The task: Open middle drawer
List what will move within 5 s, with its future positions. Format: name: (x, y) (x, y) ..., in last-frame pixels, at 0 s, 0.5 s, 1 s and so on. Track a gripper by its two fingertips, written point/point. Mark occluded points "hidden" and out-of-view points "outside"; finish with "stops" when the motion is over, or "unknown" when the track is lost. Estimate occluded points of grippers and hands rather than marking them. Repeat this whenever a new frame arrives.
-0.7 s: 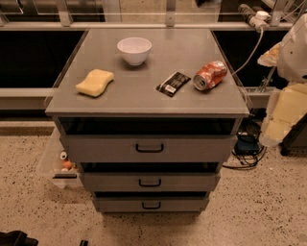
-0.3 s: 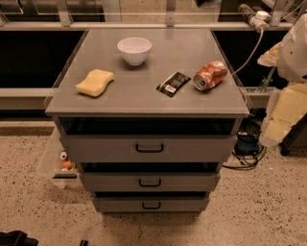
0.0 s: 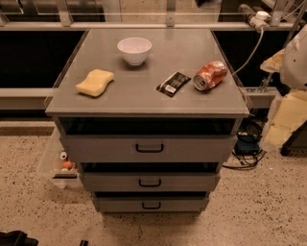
robot gripper: (265, 148)/(261, 67) (245, 178)/(245, 108) (223, 209)/(226, 150) (208, 231)/(213, 180) (206, 233)/(212, 187) (190, 233)/(196, 192) (179, 222)/(186, 182) (181, 224)/(189, 184) (182, 220)/(191, 180) (183, 214)/(194, 175) (185, 209)/(197, 172)

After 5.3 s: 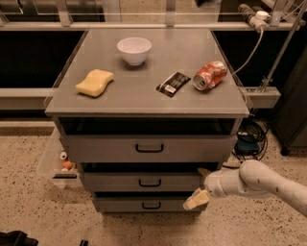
gray drawer with black handle: (150, 178) (150, 178) (150, 178) (150, 178) (150, 179) (150, 181) (150, 182) (150, 185) (150, 189) (150, 193) (150, 194)
robot gripper: (186, 207)/(198, 170) (186, 204)/(199, 167) (185, 201)/(199, 165) (185, 204)/(200, 167) (186, 205)/(200, 169) (188, 208)/(203, 172) (190, 210)/(205, 174) (196, 218)/(209, 182) (201, 225)/(211, 190) (204, 228)/(212, 197) (203, 229)/(212, 198)

